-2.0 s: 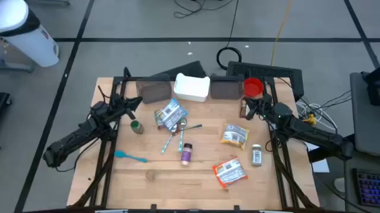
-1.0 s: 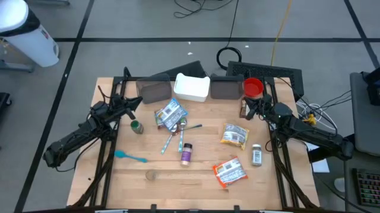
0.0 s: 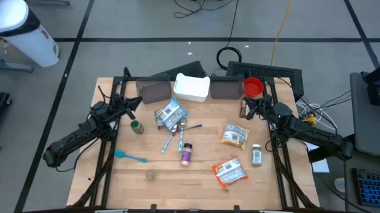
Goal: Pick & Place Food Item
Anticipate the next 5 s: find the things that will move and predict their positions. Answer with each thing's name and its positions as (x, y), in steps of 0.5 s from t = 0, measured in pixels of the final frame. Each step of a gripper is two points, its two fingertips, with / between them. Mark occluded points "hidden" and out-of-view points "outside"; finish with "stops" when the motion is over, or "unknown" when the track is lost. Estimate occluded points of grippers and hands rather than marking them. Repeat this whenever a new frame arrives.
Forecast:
robot's left gripper: (143, 97)/(143, 98) (143, 97)/(143, 98) (143, 97)/(143, 98) (135, 89)/(135, 90) (117, 85)/(116, 86) (120, 87)/(117, 91) (118, 82)/(113, 86) (129, 84)/(125, 88) (146, 82)/(147, 87) (146, 106)/(149, 109) (127, 118)/(133, 122)
robot's right gripper: (244, 98)/(244, 98) (242, 98)/(242, 98) (233, 84)/(233, 84) (210, 85)/(210, 85) (201, 92)/(201, 92) (202, 91)/(202, 91) (202, 91)/(202, 91) (204, 87)/(204, 86) (205, 88)/(204, 84) (201, 95)/(200, 91) (199, 96)/(200, 92)

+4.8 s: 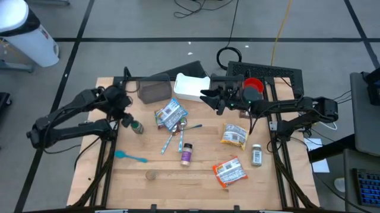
robot's left gripper: (129, 119)/(134, 123) (129, 118)/(134, 122) (121, 132)/(125, 137) (121, 137)/(123, 143) (130, 144)/(132, 152) (128, 151)/(128, 159) (129, 156)/(129, 163) (126, 155)/(127, 163) (129, 152)/(129, 159) (126, 152)/(125, 159) (129, 155)/(128, 162)
robot's right gripper: (200, 96)/(200, 91) (198, 96)/(199, 91) (198, 96)/(199, 92) (198, 98)/(199, 94) (197, 101)/(199, 97) (197, 104)/(198, 99) stops

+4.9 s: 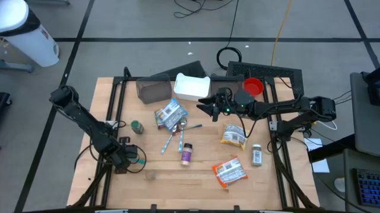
teal plastic spoon: (129, 157) (129, 157) (129, 157) (129, 156) (131, 153) (141, 143) (153, 128) (170, 104) (186, 101) stops
robot's left gripper: (130, 155)/(129, 162) (128, 153)/(127, 160) (127, 151)/(125, 158) (125, 154)/(125, 156) (126, 155)/(126, 156) (143, 155)/(143, 156) (159, 125)/(160, 126) (169, 105)/(169, 106) (181, 101)/(181, 102) stops

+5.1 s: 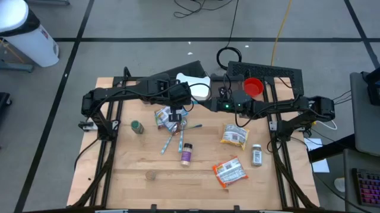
teal plastic spoon: (188, 102) (187, 102) (187, 99) (196, 83) (213, 64) (207, 64) (193, 70) (189, 72) (189, 72) (189, 72) (189, 78)
robot's left gripper: (182, 102)/(182, 103) (183, 100)/(183, 104) (181, 86)/(183, 95) (169, 67)/(173, 74) (179, 78)/(181, 82) (186, 76)/(186, 79) (185, 71)/(185, 74) (183, 68)/(183, 72) (181, 64)/(181, 67) (182, 66)/(181, 67) (182, 67)/(182, 67)
robot's right gripper: (198, 102)/(198, 102) (198, 103)/(198, 103) (199, 100)/(200, 100) (209, 84)/(209, 84) (235, 68)/(235, 68) (222, 75)/(222, 75) (210, 79)/(210, 79) (207, 81)/(208, 81) stops

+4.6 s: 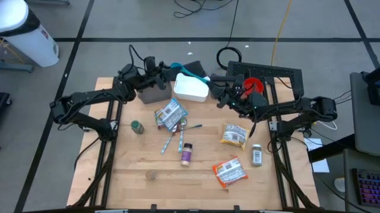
teal plastic spoon: (189, 72) (189, 79) (189, 86) (185, 91) (185, 95) (189, 104) (190, 104) (192, 103) (194, 91) (197, 80) (195, 73)
robot's left gripper: (182, 66)/(182, 67) (182, 67)/(182, 67) (183, 72)/(183, 72) (183, 81)/(183, 81) (183, 84)/(183, 85) (189, 93)/(189, 93) (189, 93)/(189, 93) (189, 92)/(189, 93) (189, 86)/(190, 91) (187, 82)/(187, 86) (190, 75)/(192, 82)
robot's right gripper: (207, 82)/(207, 82) (206, 83)/(206, 83) (206, 82)/(207, 80) (204, 85)/(204, 82) (190, 84)/(190, 79) (187, 88)/(187, 84) (186, 90)/(187, 87) (187, 88)/(187, 88) (187, 85)/(187, 85) (198, 63)/(198, 63) (201, 52)/(201, 52)

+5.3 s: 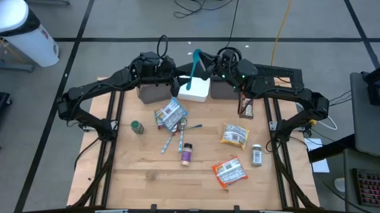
teal plastic spoon: (194, 68) (192, 67) (192, 67) (193, 66) (193, 66) (192, 65) (191, 65) (190, 64) stops
robot's left gripper: (188, 73)/(191, 79) (185, 69)/(189, 77) (187, 70)/(193, 79) (188, 68)/(193, 76) (190, 70)/(193, 74) (189, 69)/(192, 73) (187, 66)/(190, 70) (186, 65)/(189, 69) (185, 65)/(187, 66) stops

